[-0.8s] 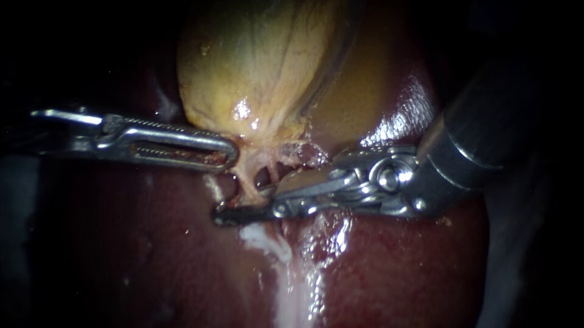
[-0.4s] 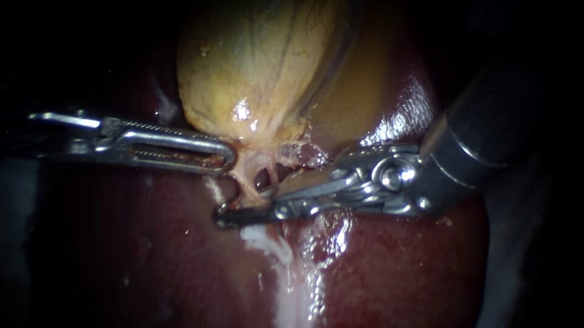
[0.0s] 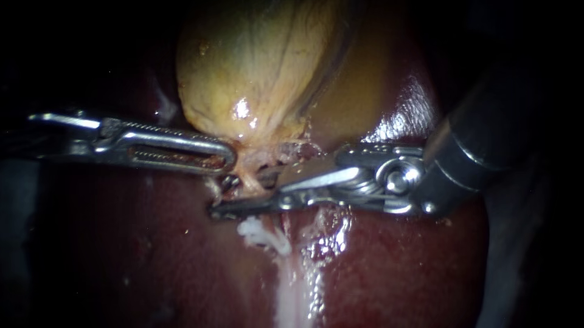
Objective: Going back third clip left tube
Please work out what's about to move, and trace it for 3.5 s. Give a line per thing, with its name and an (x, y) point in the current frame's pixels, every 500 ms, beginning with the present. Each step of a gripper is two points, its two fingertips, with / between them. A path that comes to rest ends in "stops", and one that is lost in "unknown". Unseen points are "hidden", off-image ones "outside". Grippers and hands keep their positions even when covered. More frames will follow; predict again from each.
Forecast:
white surgical clip: (243, 198) (251, 200) (254, 201) (258, 202) (256, 203) (250, 205) (245, 207) (263, 207)
left gripper: (235, 156)/(227, 168) (234, 155)/(227, 167) (231, 154)/(225, 166) (229, 153)/(223, 166) (229, 153)/(222, 166) (229, 153)/(223, 165) (230, 152)/(224, 165) (261, 150)/(255, 163)
right gripper: (212, 212)/(226, 183) (220, 219)/(256, 171) (236, 226)/(264, 177) (251, 232)/(271, 182) (277, 232)/(290, 178) (311, 227)/(317, 169) (344, 222)/(344, 159) (348, 224)/(348, 161)

